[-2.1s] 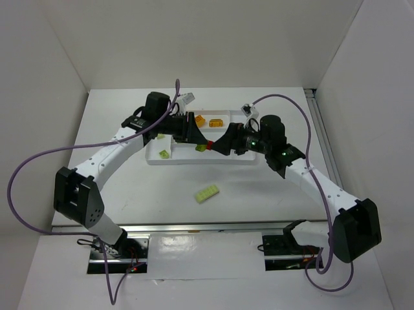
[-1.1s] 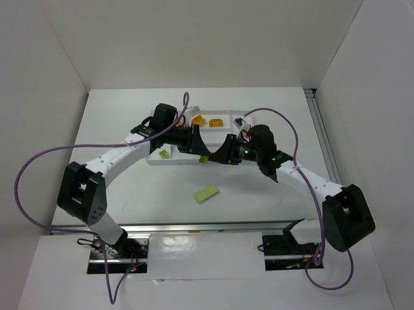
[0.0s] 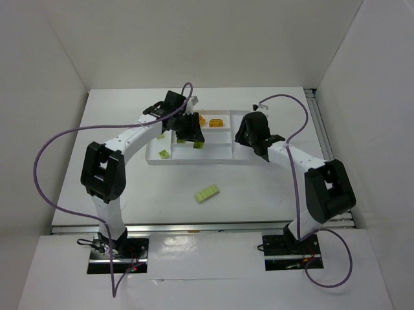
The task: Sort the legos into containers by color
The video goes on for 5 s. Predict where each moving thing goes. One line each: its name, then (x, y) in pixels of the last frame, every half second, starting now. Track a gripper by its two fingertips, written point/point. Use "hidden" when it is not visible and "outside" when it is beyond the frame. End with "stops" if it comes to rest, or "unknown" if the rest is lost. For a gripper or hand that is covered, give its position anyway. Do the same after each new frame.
lime green brick: (199, 144) (195, 136) hidden hidden (193, 136) (193, 136) hidden (193, 136) stops
pale green brick: (202, 196) (202, 196) (202, 196) (202, 196) (202, 196) (203, 195) (209, 179) (211, 164) (209, 160) (205, 156) (204, 158)
pale green brick: (212, 191) (212, 191) (212, 191) (212, 191) hidden hidden (216, 170) (218, 156) (215, 151) (211, 148) (210, 149)
flat brown plate: hidden hidden hidden hidden hidden hidden (218, 174) (220, 160) (217, 156) (212, 152) (212, 153)
robot's left gripper: (197, 140)/(203, 140) (193, 133)/(199, 133) (184, 136)/(202, 135) (199, 166)/(217, 175) (198, 191)/(211, 202) (199, 196)/(205, 200) (205, 176)/(210, 179) (209, 168)/(211, 169) (209, 167)/(210, 168) (203, 163)/(204, 164) (203, 163)/(203, 164)
robot's right gripper: (237, 135)/(244, 137) (238, 125)/(255, 131) (244, 139)/(263, 144) (241, 153)/(260, 157) (256, 149)/(275, 156) (255, 152)/(274, 159) (242, 158)/(258, 162) (226, 158)/(234, 153) (217, 161)/(222, 154) (216, 161)/(219, 152) (214, 160)/(215, 152)

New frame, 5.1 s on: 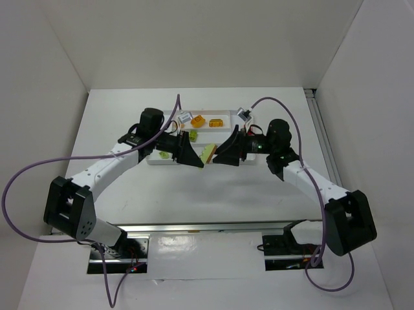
pale green brick: (204, 158) (203, 159) (197, 158) (177, 150) (163, 144) stops
pale green brick: (210, 150) (210, 151) (211, 153) (222, 152) (231, 150) (228, 152) (222, 154) (220, 154) (219, 153) (219, 152) (218, 149)
flat brown plate: (212, 154) (212, 155) (213, 157) (224, 156) (233, 154) (231, 156) (224, 159) (221, 161) (220, 161) (219, 161) (219, 157)
robot's left gripper: (203, 164)/(203, 165) (203, 165)/(204, 166) (197, 161)/(198, 162) (175, 145)/(181, 143) (157, 140)/(166, 137) (160, 136)/(177, 134) (207, 146)/(212, 153) (215, 152)/(216, 159) (220, 157)/(220, 163) (220, 157)/(220, 161) (218, 154)/(217, 157)
robot's right gripper: (213, 159)/(214, 152) (210, 153)/(210, 149) (211, 152)/(213, 149) (223, 151)/(229, 151) (232, 148)/(238, 147) (229, 150)/(235, 149) (221, 152)/(225, 149) (219, 156)/(220, 152) (218, 155)/(219, 151) (218, 154)/(219, 150) (218, 152)/(221, 147)

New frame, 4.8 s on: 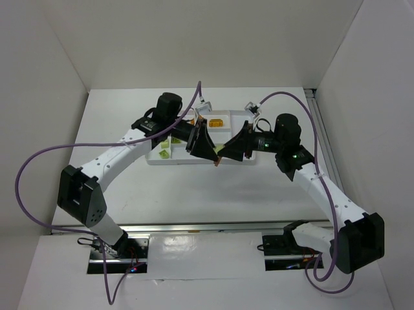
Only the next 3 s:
pale green brick: (219, 150) (217, 149) (209, 142) (194, 131) (176, 135) (159, 139) (154, 152)
flat brown plate: (219, 158) (218, 156) (220, 151) (225, 148) (217, 147) (209, 147) (207, 149)
robot's left gripper: (218, 155)/(218, 158) (218, 153)/(217, 157) (212, 148)/(212, 151) (190, 130)/(195, 131) (158, 139)/(165, 139) (150, 139)/(166, 137) (149, 133)/(169, 131)
robot's right gripper: (218, 152)/(221, 147) (218, 151)/(221, 148) (219, 149)/(221, 146) (228, 143)/(233, 142) (216, 140)/(223, 141) (208, 144)/(215, 145) (199, 143)/(216, 146)

